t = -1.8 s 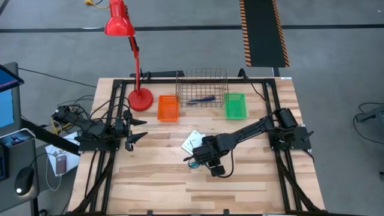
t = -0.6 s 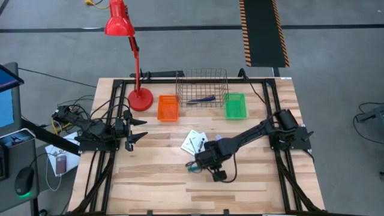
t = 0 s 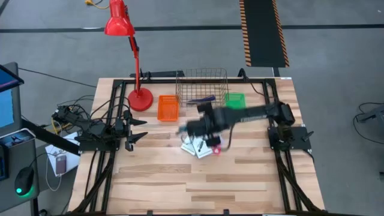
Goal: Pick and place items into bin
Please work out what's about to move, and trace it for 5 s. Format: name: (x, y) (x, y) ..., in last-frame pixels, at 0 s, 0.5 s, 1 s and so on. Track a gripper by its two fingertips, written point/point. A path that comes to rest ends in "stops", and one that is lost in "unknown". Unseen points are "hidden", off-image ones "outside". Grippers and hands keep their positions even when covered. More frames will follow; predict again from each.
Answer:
teal scissors: (187, 130) (193, 112) (200, 93) (204, 91) (208, 92) (212, 94) hidden hidden (212, 94) stops
robot's right gripper: (205, 124)/(205, 123) (202, 80)/(202, 79) (207, 86)/(207, 85) (211, 85)/(211, 83) (204, 80)/(204, 78) (209, 95)/(209, 93) (205, 109)/(206, 107) (217, 123)/(219, 119) (219, 131)/(221, 126) (215, 139)/(220, 131) (216, 142)/(220, 134)

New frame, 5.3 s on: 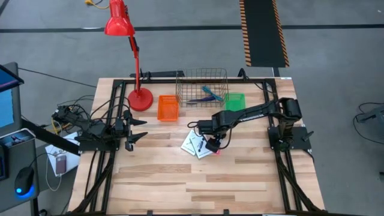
light blue sharpener: (219, 139) (219, 139) (219, 139) (219, 139) hidden hidden hidden hidden hidden (238, 112) (239, 111)
robot's right gripper: (215, 143)/(219, 134) (215, 143)/(219, 134) (218, 142)/(223, 134) (218, 141)/(222, 134) (219, 139)/(221, 136) (219, 137)/(221, 134) (221, 132)/(223, 129) (228, 110)/(231, 107) (232, 101)/(235, 97) (232, 100)/(235, 96) (229, 107)/(232, 103)

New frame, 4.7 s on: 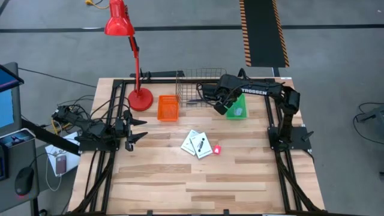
robot's right gripper: (232, 101)/(235, 97) (226, 113)/(229, 108) (214, 135)/(216, 127) (211, 147)/(215, 139) (208, 143)/(211, 136) (212, 146)/(214, 138) (213, 151)/(216, 142) stops

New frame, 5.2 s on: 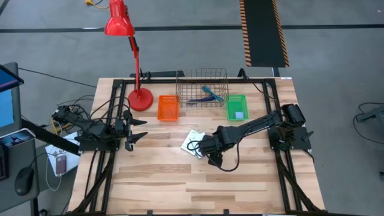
robot's right gripper: (215, 153)/(217, 144) (215, 154)/(218, 145) (219, 155)/(221, 146) (218, 154)/(220, 145) (216, 152)/(218, 144) (218, 151)/(219, 145) (231, 144)/(232, 138) (238, 121)/(240, 115) (236, 111)/(240, 104) (237, 110)/(240, 101) (233, 101)/(236, 92)

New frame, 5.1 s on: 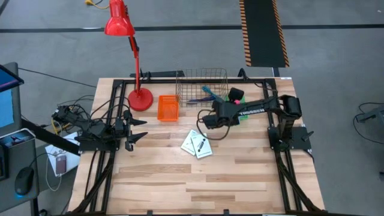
robot's left gripper: (147, 123)/(148, 132) (147, 123)/(148, 132) (147, 122)/(148, 131) (147, 123)/(147, 132) (148, 124)/(148, 132) (148, 124)/(148, 132) (148, 124)/(148, 132) (148, 124)/(148, 131) (147, 126)/(146, 134) (151, 130)/(150, 139) (160, 134)/(160, 144)
robot's right gripper: (231, 100)/(235, 92) (226, 131)/(232, 123) (221, 146)/(229, 137) (229, 120)/(238, 112) (218, 108)/(229, 104) (199, 112)/(205, 103) (195, 137)/(192, 125) (225, 137)/(219, 125) (226, 135)/(223, 125) (227, 138)/(224, 129) (222, 142)/(220, 133)

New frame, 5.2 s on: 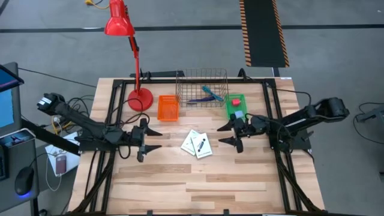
robot's left gripper: (163, 135)/(162, 145) (164, 135)/(163, 146) (164, 136)/(163, 146) (168, 137)/(167, 147) (177, 140)/(176, 150) (182, 143)/(181, 152) (185, 139)/(185, 149) (188, 136)/(189, 145) stops
robot's right gripper: (218, 140)/(217, 131) (209, 144)/(208, 136) (212, 144)/(212, 144) (215, 142)/(215, 142) (216, 143)/(216, 143) (216, 143)/(216, 143) (216, 142)/(216, 142) (216, 142)/(216, 142) (218, 145)/(218, 145) (221, 152)/(221, 152) (219, 149)/(219, 149)

